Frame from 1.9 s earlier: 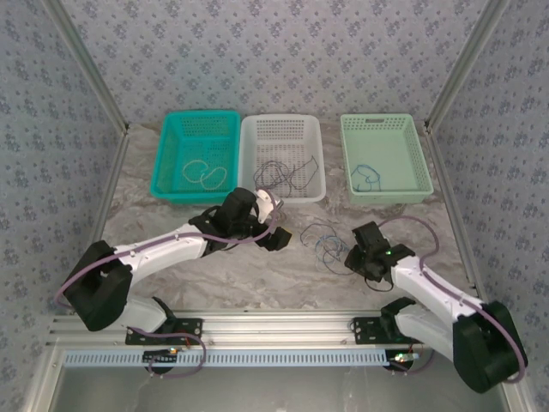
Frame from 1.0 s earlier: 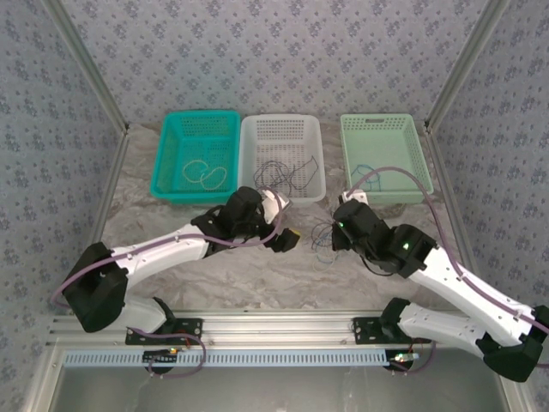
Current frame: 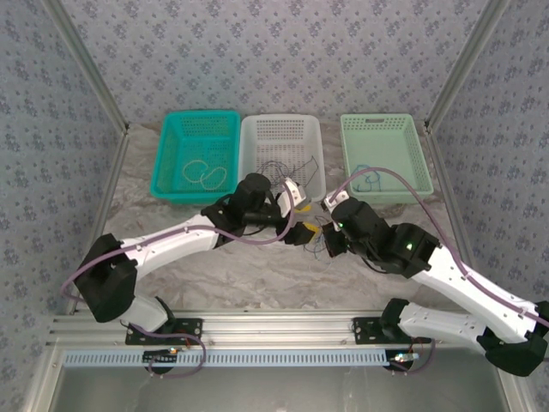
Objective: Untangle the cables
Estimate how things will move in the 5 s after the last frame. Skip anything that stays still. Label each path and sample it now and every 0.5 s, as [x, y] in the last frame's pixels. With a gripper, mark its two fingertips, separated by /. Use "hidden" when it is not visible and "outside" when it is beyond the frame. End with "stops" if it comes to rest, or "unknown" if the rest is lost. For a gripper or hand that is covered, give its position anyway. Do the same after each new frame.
black cable: [317, 236] [317, 234] [316, 231] [315, 229] [303, 227] [297, 226] [297, 225] [298, 222] [297, 216] [293, 146] [293, 120]
blue cable: [321, 235] [322, 239] [323, 243] stops
white cable: [322, 241] [322, 245] [322, 249] stops
robot's left gripper: [310, 210]/[318, 230] [321, 216]/[323, 222] [324, 217]/[324, 217] [316, 201]/[316, 201] [305, 187]/[305, 187] [303, 185]/[303, 185] [300, 184]/[300, 184] [300, 184]/[300, 184] [272, 175]/[288, 188] [241, 182]/[271, 197] [237, 187]/[267, 201]
robot's right gripper: [327, 227]/[328, 226] [327, 229]/[328, 229] [329, 231]/[332, 230] [334, 230]/[357, 223] [338, 237]/[365, 231] [319, 237]/[346, 230] [305, 240]/[330, 230] [301, 221]/[307, 218] [303, 195]/[303, 194] [306, 128]/[306, 127] [308, 103]/[308, 102]

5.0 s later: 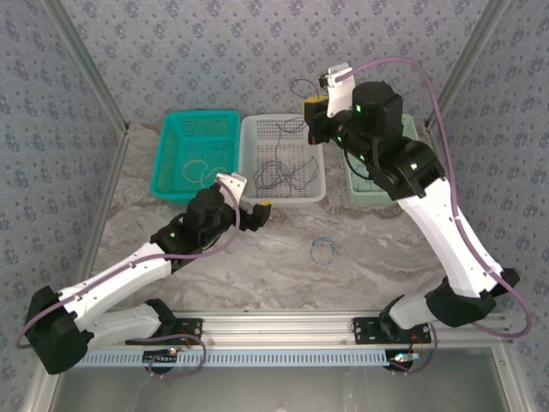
black cable: [293, 120] [286, 142] [281, 166] stops
blue cable: [323, 247] [323, 247] [323, 247] [323, 247] [323, 247] [323, 247] [323, 247] [325, 244] [323, 238] [320, 235] [317, 236]
white cable: [323, 252] [323, 252] [323, 252] [323, 252] [323, 252] [323, 252] [323, 252] [324, 247] [323, 242] [319, 241] [317, 244]
robot's left gripper: [237, 187]/[267, 201] [235, 189]/[264, 202] [233, 190]/[262, 202] [242, 198]/[269, 211] [257, 211]/[280, 225] [259, 210]/[282, 223] [259, 210]/[282, 223] [259, 210]/[281, 222] [267, 215]/[288, 230] [283, 220]/[299, 237] [298, 224]/[308, 239]
robot's right gripper: [308, 103]/[308, 103] [290, 117]/[291, 117] [282, 142]/[307, 139] [325, 184]/[349, 182] [340, 236]/[358, 238] [333, 251]/[346, 251] [331, 246]/[340, 246] [334, 242]/[335, 242] [333, 230]/[334, 230] [328, 236]/[328, 235] [326, 236]/[327, 236]

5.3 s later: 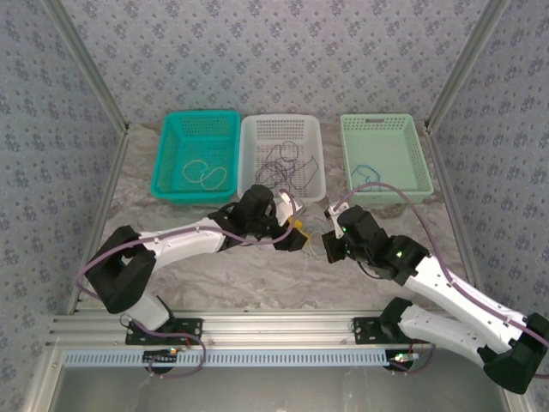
blue cable: [316, 237] [315, 238] [315, 236] [313, 226] [310, 217] [308, 207] [320, 205] [332, 202] [344, 200] [357, 187] [366, 179]
white cable: [317, 245] [316, 247] [316, 247] [316, 248] [316, 249] [316, 250] [317, 250] [319, 251] [321, 251] [323, 256] [323, 256]
robot's left gripper: [301, 227]/[309, 239] [307, 231]/[307, 232] [310, 232]/[312, 235] [307, 230]/[307, 230] [303, 213]/[303, 213] [304, 200]/[304, 200] [304, 193]/[304, 193] [281, 186]/[287, 188] [264, 190]/[288, 196] [270, 201]/[292, 210] [269, 204]/[292, 213]
robot's right gripper: [325, 237]/[326, 236] [326, 238]/[326, 238] [324, 236]/[325, 236] [324, 238]/[345, 232] [319, 244]/[342, 236] [296, 244]/[320, 231] [290, 228]/[310, 220] [308, 223]/[308, 223] [333, 211]/[334, 211] [338, 190]/[338, 190] [371, 153]/[371, 153]

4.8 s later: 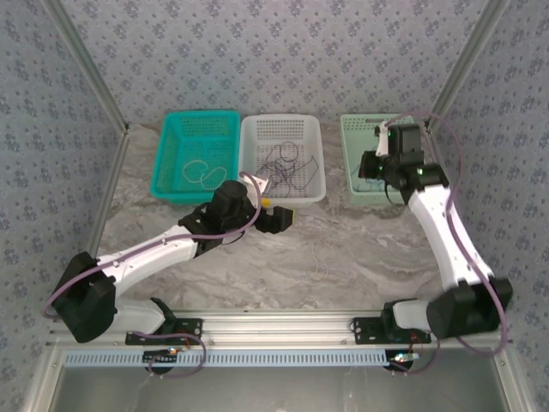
robot's left gripper: [270, 203]/[292, 212] [267, 205]/[291, 214] [266, 209]/[290, 219] [264, 209]/[289, 218] [264, 210]/[288, 218] [264, 211]/[288, 218] [264, 211]/[288, 218] [264, 211]/[288, 218] [278, 216]/[298, 228] [298, 218]/[313, 235] [310, 222]/[320, 235]
robot's right gripper: [365, 162]/[365, 162] [363, 165]/[372, 167] [357, 164]/[386, 168] [346, 189]/[372, 189] [342, 245]/[363, 246] [341, 250]/[360, 254] [350, 253]/[357, 254] [352, 245]/[352, 245] [353, 229]/[353, 229] [345, 229]/[345, 229] [339, 229]/[339, 228]

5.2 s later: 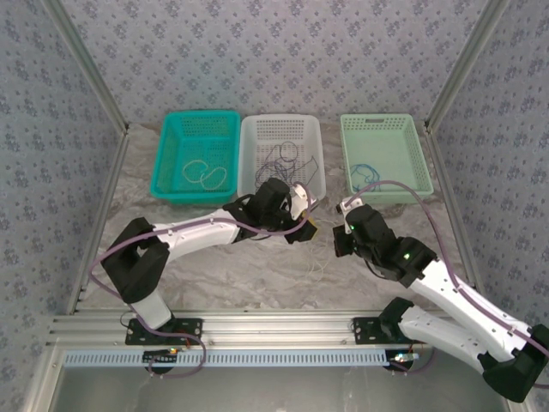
white cable: [322, 247] [318, 241] [316, 234] [319, 223] [319, 217] [316, 218] [315, 221] [315, 228] [319, 228] [326, 215] [329, 193]
robot's left gripper: [314, 226]/[317, 231] [312, 223]/[312, 223] [311, 216]/[311, 216] [311, 207]/[311, 207] [306, 212]/[306, 212] [302, 206]/[302, 206] [307, 212]/[307, 212] [307, 220]/[307, 220] [297, 218]/[301, 221] [295, 220]/[306, 230] [300, 214]/[312, 214]
robot's right gripper: [337, 229]/[338, 229] [335, 230]/[354, 224] [328, 234]/[352, 228] [335, 231]/[362, 229] [352, 230]/[377, 231] [337, 236]/[364, 232] [325, 229]/[353, 221] [328, 214]/[343, 209] [342, 211]/[343, 211] [343, 202]/[344, 202] [345, 188]/[345, 188]

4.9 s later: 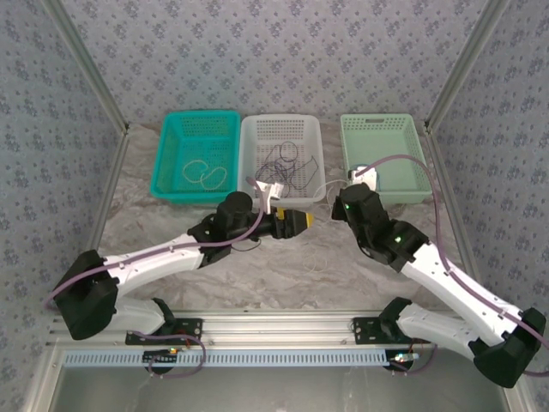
white cable: [332, 195] [323, 190] [320, 190] [317, 193] [311, 202] [296, 207] [267, 190] [226, 171] [197, 160] [197, 166] [204, 172]
robot's left gripper: [298, 216]/[311, 217] [307, 210]/[313, 199] [304, 204]/[303, 187] [308, 196]/[305, 180] [299, 182]/[297, 175] [271, 172]/[272, 167] [257, 170]/[257, 170] [214, 134]/[214, 134] [193, 114]/[193, 114] [190, 121]/[190, 121] [196, 145]/[201, 143]
robot's right gripper: [346, 190]/[347, 190] [336, 181]/[337, 181] [336, 181]/[337, 181] [330, 186]/[331, 186] [328, 196]/[329, 196] [316, 208]/[317, 208] [285, 208]/[287, 207] [259, 201]/[283, 197] [291, 218]/[316, 216] [321, 236]/[341, 237] [329, 254]/[348, 255]

